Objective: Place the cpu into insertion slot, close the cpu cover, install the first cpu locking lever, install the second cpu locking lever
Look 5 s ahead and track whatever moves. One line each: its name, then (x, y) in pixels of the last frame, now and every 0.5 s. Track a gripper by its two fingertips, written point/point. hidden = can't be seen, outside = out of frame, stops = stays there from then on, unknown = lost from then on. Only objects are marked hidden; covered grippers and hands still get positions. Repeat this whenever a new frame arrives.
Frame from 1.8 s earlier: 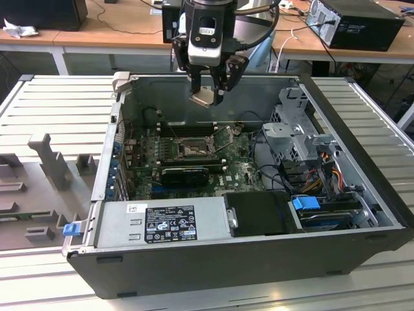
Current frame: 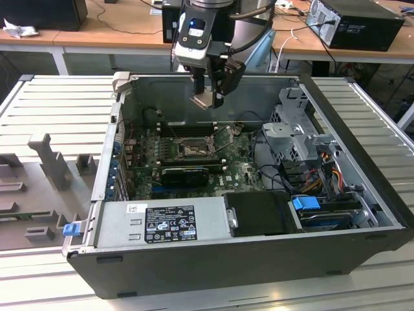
square silver CPU: (205, 99) (205, 100) (205, 100) (206, 101) (206, 102) (206, 102) (206, 103) (206, 104) (206, 105) stops
gripper: (217, 114)/(200, 103) (216, 115)/(201, 103) (216, 116)/(202, 104) (216, 117)/(203, 104) (216, 118)/(203, 105) (216, 118)/(203, 106) (216, 119)/(203, 106) (215, 120)/(203, 107) (215, 121)/(204, 108) stops

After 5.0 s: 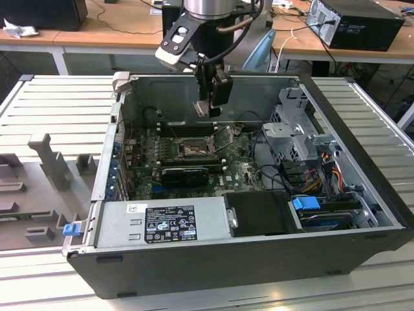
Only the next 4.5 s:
square silver CPU: (206, 108) (207, 109) (207, 112) (206, 118) (204, 123) (202, 128) (201, 132) (199, 135) (198, 137) (198, 139)
gripper: (214, 124)/(206, 110) (213, 126)/(207, 111) (212, 129)/(208, 114) (213, 133)/(209, 119) (211, 139)/(208, 125) (206, 145)/(204, 130) (205, 148)/(202, 133) (202, 151)/(200, 136) (201, 155)/(199, 140) (201, 156)/(199, 142)

